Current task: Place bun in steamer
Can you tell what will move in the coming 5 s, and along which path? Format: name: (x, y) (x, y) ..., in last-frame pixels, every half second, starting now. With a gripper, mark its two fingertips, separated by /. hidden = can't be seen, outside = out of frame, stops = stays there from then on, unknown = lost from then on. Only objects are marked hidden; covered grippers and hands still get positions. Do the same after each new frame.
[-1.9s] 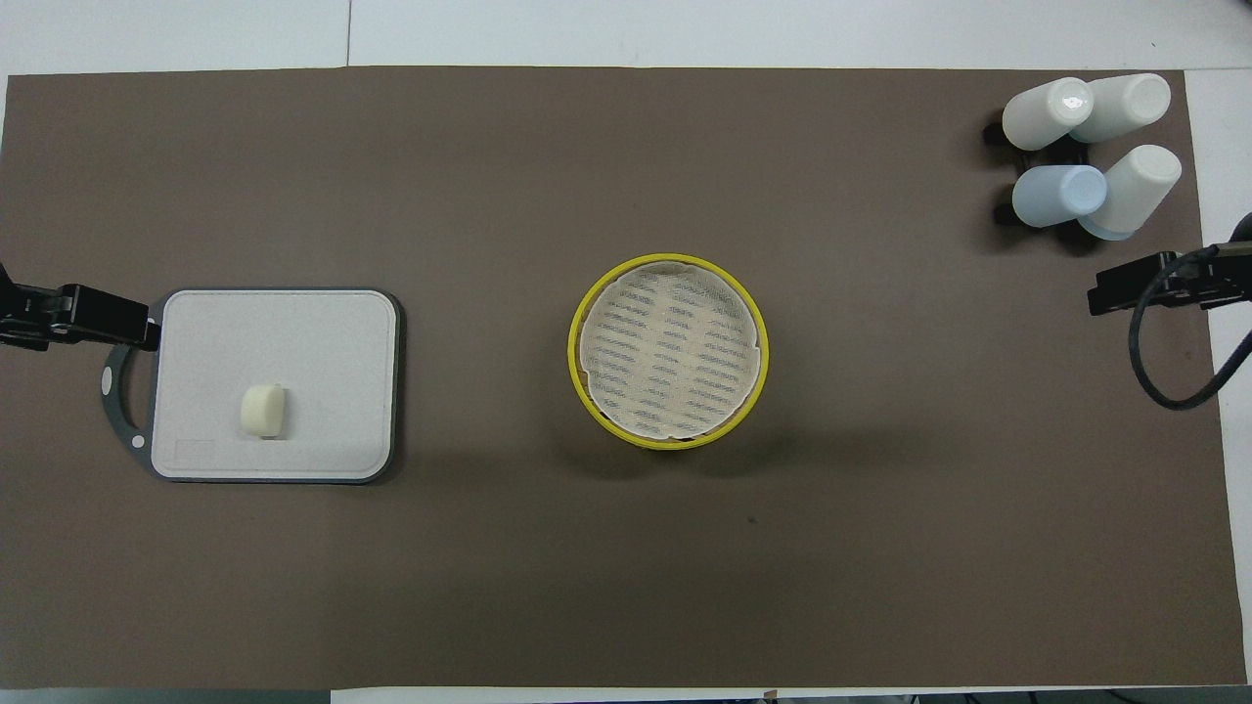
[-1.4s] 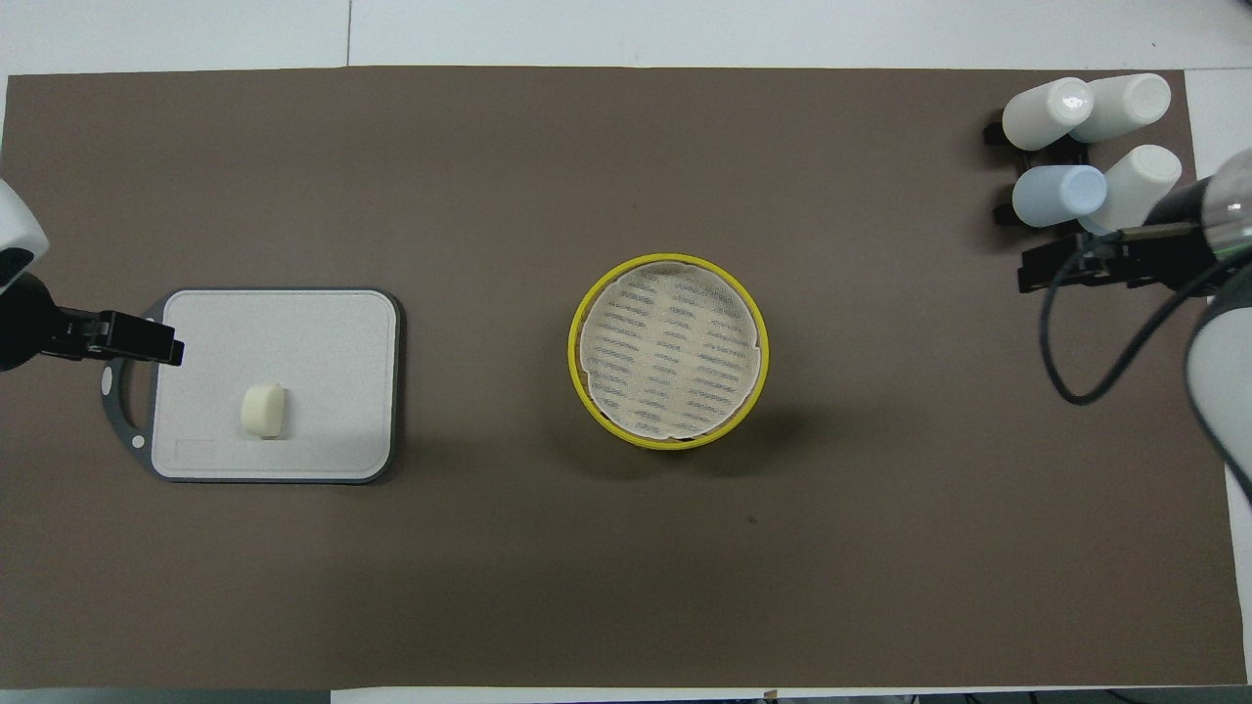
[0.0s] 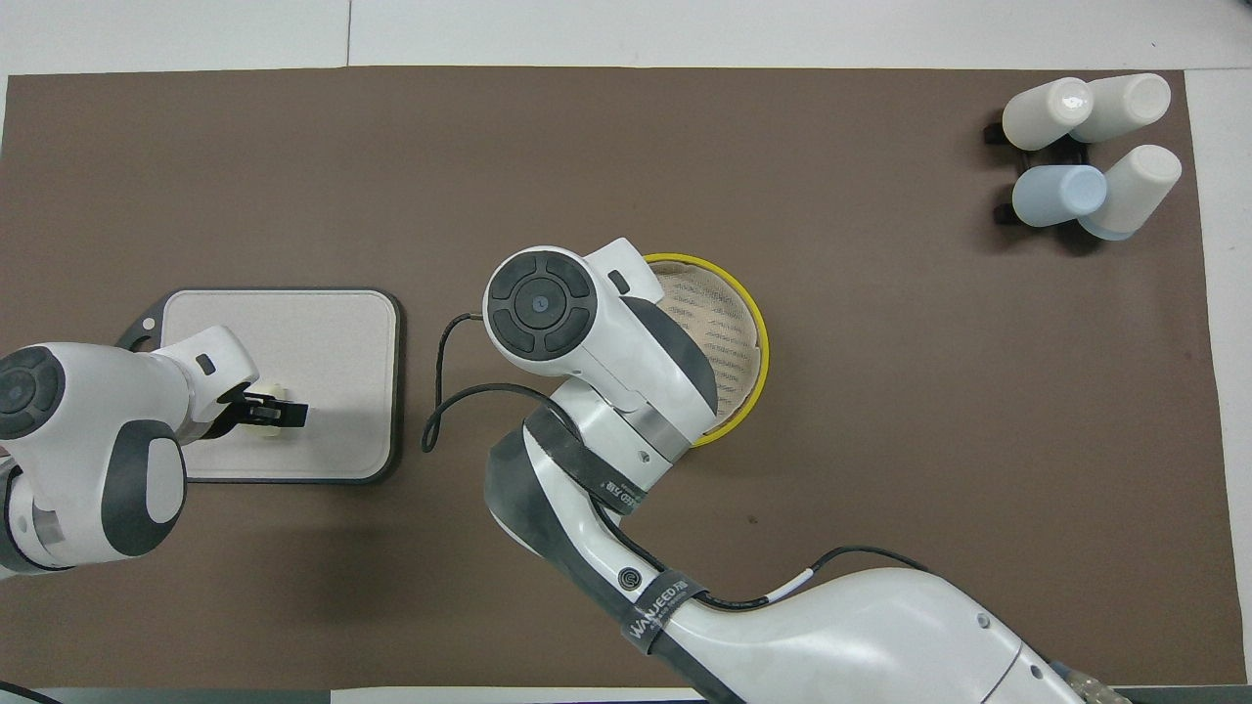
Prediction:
small white bun: (264, 411) (270, 409) (269, 335) (425, 301) hidden hidden hidden (644, 350) hidden hidden hidden
yellow-rimmed woven steamer lid: (669, 350) (673, 350) (741, 295) (1092, 156) (1098, 166) (1103, 177) (1031, 197) (856, 263) (710, 335) (681, 343) (678, 350)
robot's left gripper: (297, 411)/(237, 402) (284, 408)/(256, 404) (289, 327)/(255, 328) (429, 277)/(393, 287) (641, 320)/(608, 329) (665, 342)/(626, 349) (648, 316)/(578, 338) (331, 286)/(241, 312) (182, 330)/(79, 344) (172, 348)/(66, 358) (177, 350)/(71, 359)
robot's right gripper: (612, 342)/(539, 330) (591, 336)/(567, 332) (648, 282)/(641, 282) (937, 167)/(929, 168) (1028, 174)/(1021, 175) (1014, 184)/(1007, 185) (967, 187)/(960, 187) (724, 249)/(717, 248) (596, 318)/(590, 317) (581, 323)/(574, 322) (585, 335)/(579, 334)

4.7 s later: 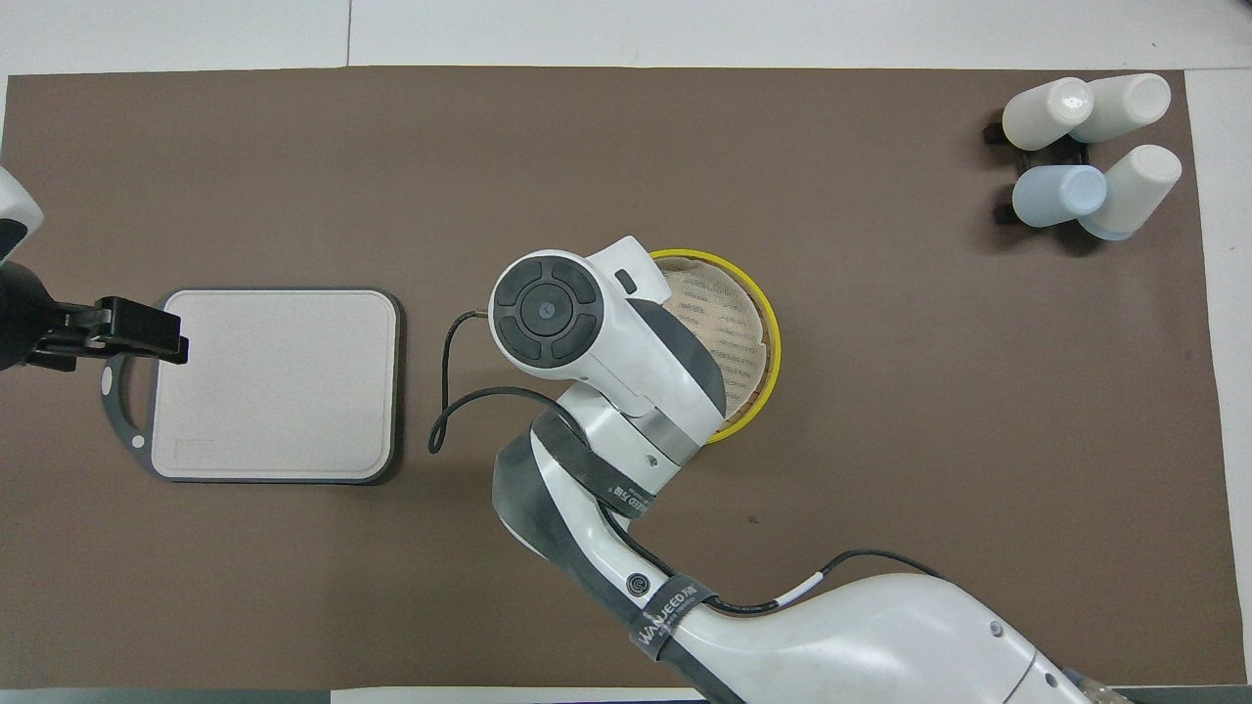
robot's right gripper: (586, 331)/(579, 330) (576, 338)/(570, 337) (573, 331)/(566, 330) (576, 324)/(569, 323) (577, 331)/(571, 330) (575, 338)/(569, 337) (590, 341)/(558, 335) (630, 324)/(561, 316) (939, 223)/(836, 237) (1137, 260)/(1032, 264) (1171, 262)/(1069, 263)

